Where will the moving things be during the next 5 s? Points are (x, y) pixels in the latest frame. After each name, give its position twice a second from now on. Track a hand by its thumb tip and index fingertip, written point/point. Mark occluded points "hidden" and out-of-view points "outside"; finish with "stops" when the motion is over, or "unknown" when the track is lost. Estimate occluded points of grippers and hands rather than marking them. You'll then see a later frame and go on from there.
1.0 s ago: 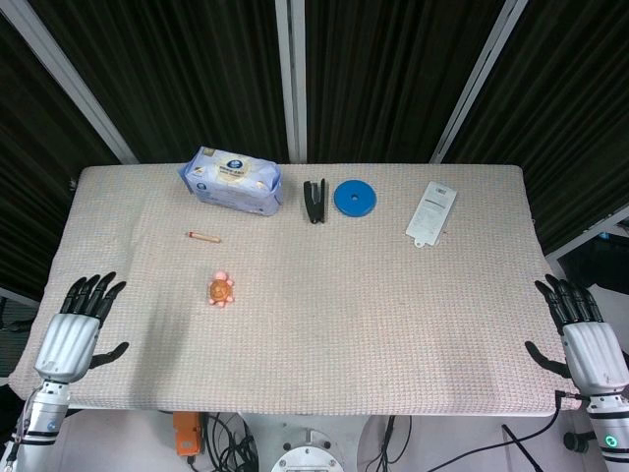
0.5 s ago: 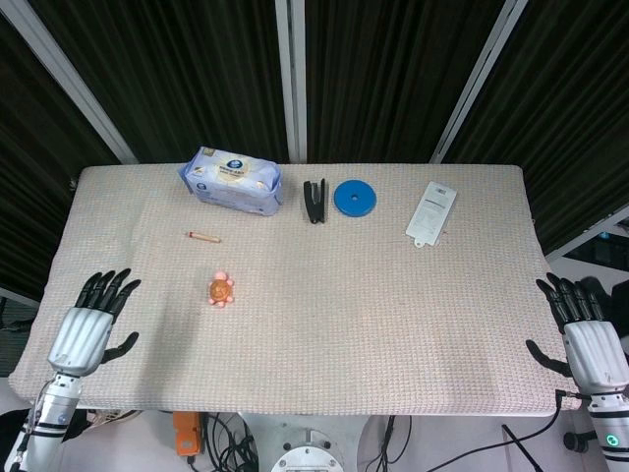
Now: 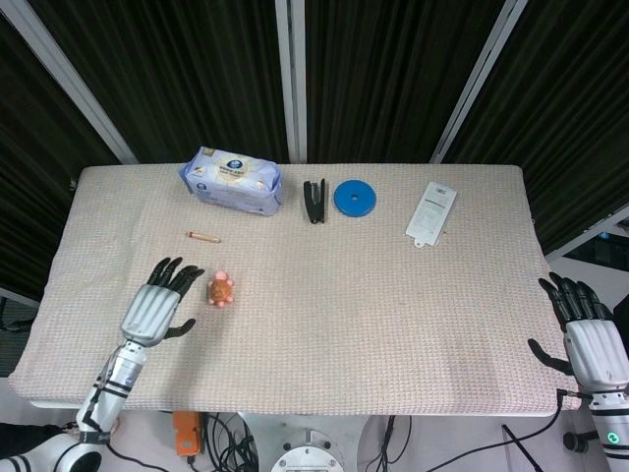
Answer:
pink and orange toy turtle: (221, 289) (221, 289) (221, 289) (222, 288) (222, 290) (220, 292) (218, 294) (217, 294) (214, 298) stops
left robot hand: (195, 321)/(203, 270) (226, 316)/(237, 265) (221, 304)/(231, 264) (223, 299)/(230, 274) (225, 296)/(228, 281) (224, 299)/(227, 284) (218, 306)/(224, 285) (217, 309)/(223, 285) (220, 306)/(220, 291) stops
right robot hand: (530, 339)/(540, 279) (540, 339)/(551, 278) stops

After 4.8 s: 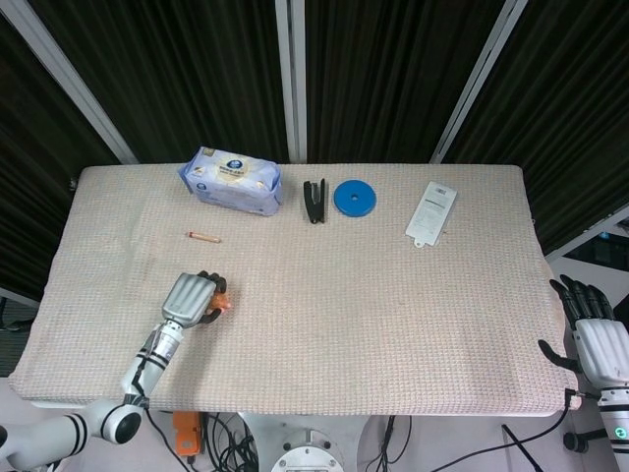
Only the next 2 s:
left robot hand: (220, 310)/(222, 291) (216, 308)/(212, 297) (215, 302)/(206, 300) (199, 309)/(202, 276) (190, 314)/(200, 261)

